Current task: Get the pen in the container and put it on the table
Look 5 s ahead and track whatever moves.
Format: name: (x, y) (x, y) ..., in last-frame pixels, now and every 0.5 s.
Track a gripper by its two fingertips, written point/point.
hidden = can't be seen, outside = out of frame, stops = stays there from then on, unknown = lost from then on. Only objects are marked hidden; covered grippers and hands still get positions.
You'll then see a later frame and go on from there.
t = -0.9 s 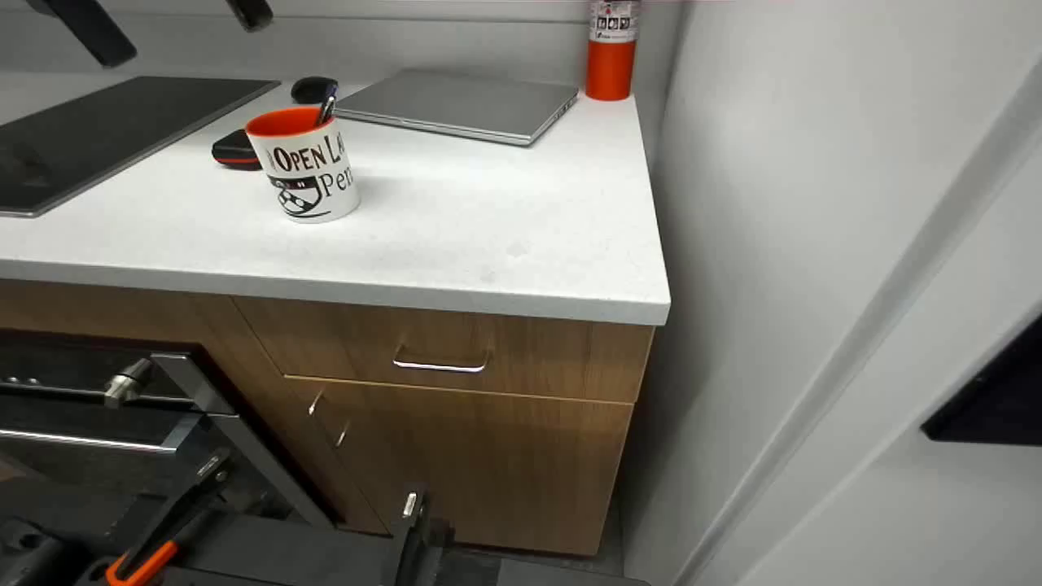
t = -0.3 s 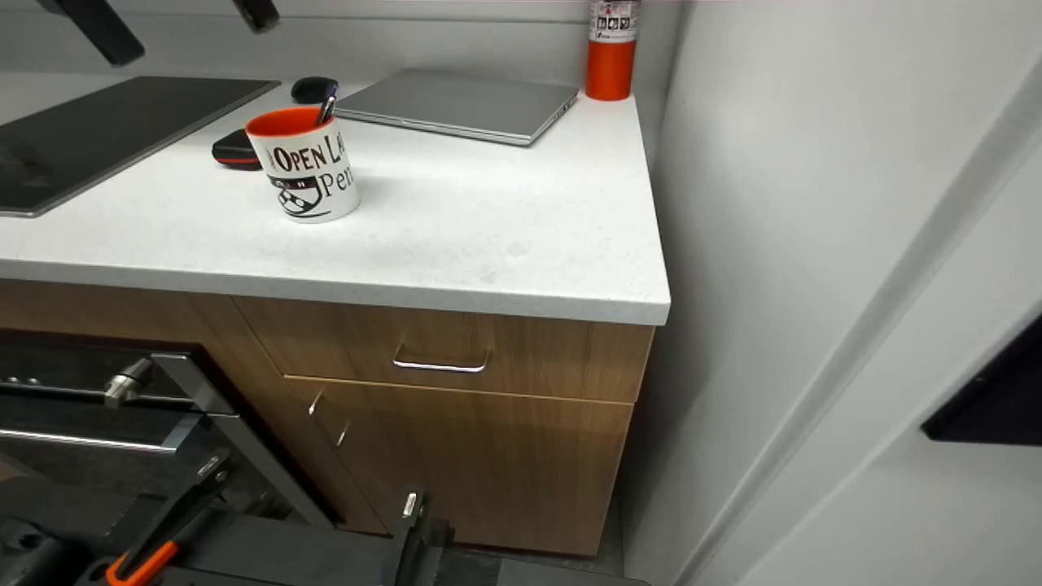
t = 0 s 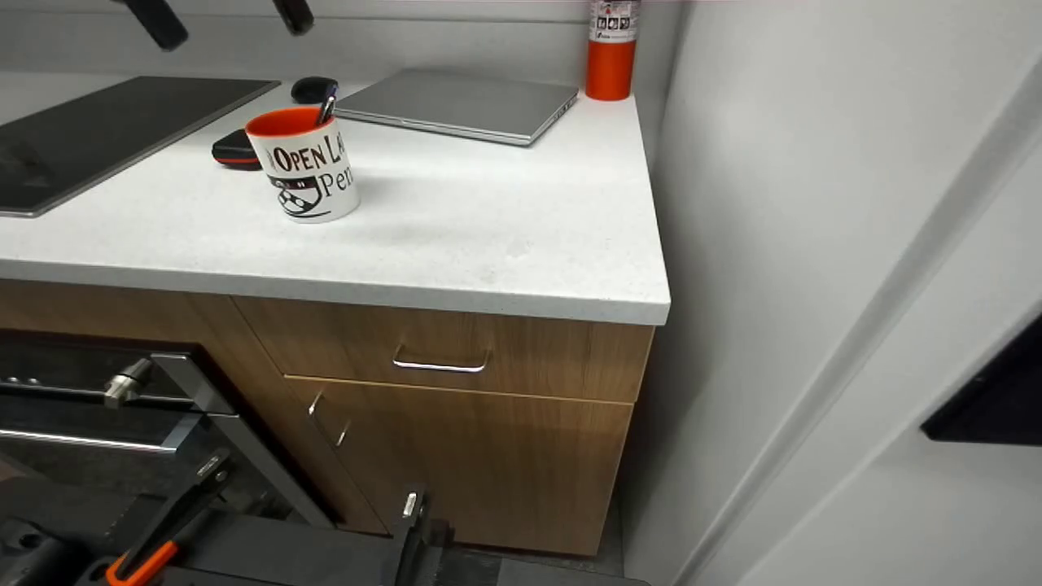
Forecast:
black pen: (316, 143) (316, 143) (316, 143) (316, 143) (316, 143) (316, 143) (313, 143) (310, 136) (321, 57) (374, 57) (438, 142)
gripper: (300, 23)/(182, 39) (336, 62)/(235, 54) (339, 62)/(239, 52) (357, 79)/(271, 61) (369, 106)/(289, 85) (357, 114)/(301, 96) (336, 112)/(324, 107) (332, 103)/(321, 100) outside outside (452, 112)/(442, 114)

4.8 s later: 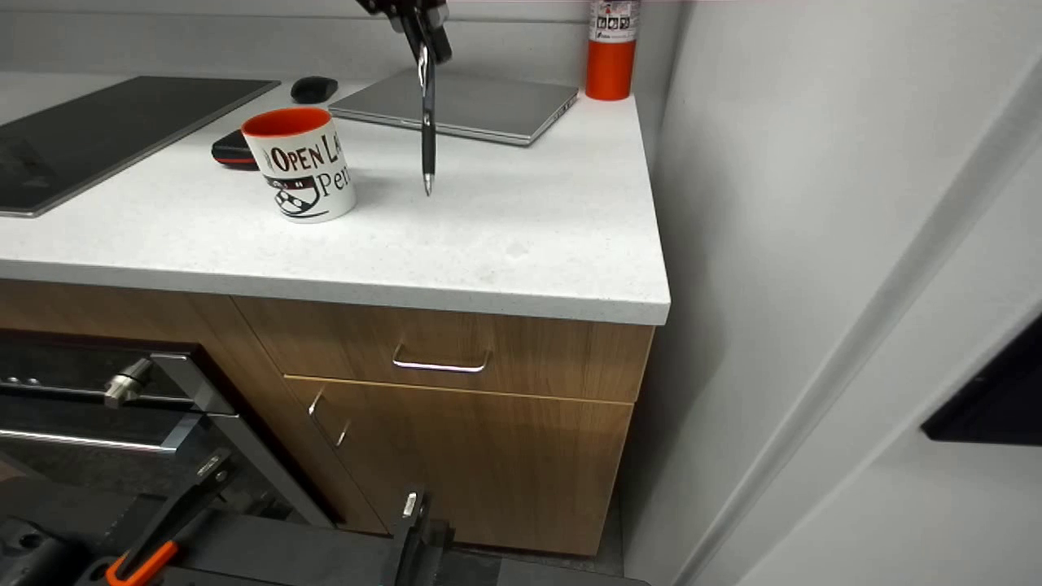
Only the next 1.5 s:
black pen: (427, 119) (455, 176) (476, 203) (479, 205)
gripper: (443, 58)/(432, 60) (478, 149)/(469, 150) (509, 162)/(482, 159) (513, 145)/(456, 134)

